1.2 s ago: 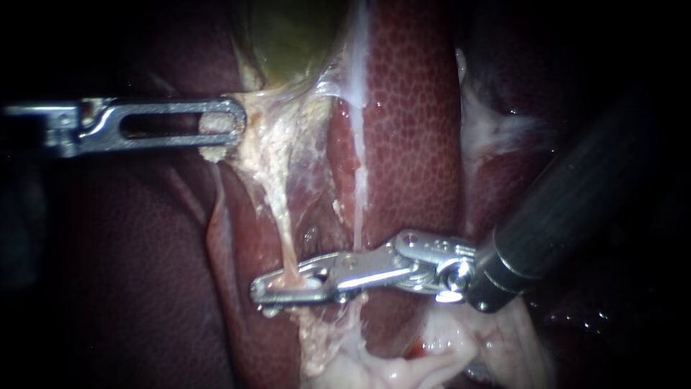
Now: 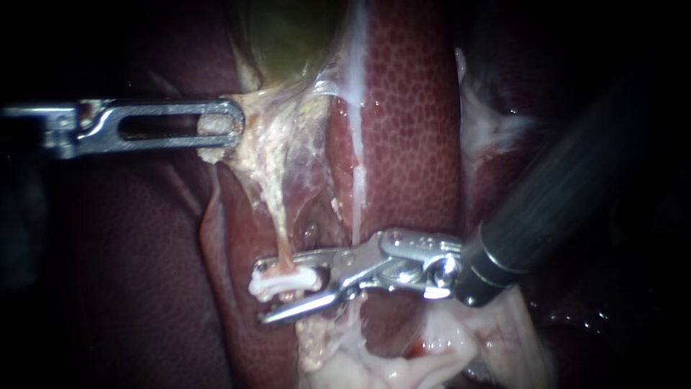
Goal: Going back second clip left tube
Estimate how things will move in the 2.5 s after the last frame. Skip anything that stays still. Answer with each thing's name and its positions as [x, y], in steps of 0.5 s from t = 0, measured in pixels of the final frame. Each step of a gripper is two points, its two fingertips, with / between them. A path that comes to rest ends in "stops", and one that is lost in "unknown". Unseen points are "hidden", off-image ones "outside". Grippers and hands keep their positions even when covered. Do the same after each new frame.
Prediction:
white surgical clip: [284, 282] [287, 278] [286, 289] [286, 289] [306, 290] [316, 288]
yellowish tissue tube: [281, 226] [283, 225] [282, 228] [282, 228] [305, 233] [316, 235]
left gripper: [244, 121]/[242, 129] [242, 122]/[240, 130] [241, 122]/[239, 130] [243, 122]/[241, 130] [281, 142]/[278, 150] [312, 153]/[309, 161]
right gripper: [256, 264]/[260, 320] [300, 238]/[306, 296] [358, 215]/[366, 274] [420, 186]/[428, 251] [421, 190]/[429, 255] [420, 193]/[428, 259]

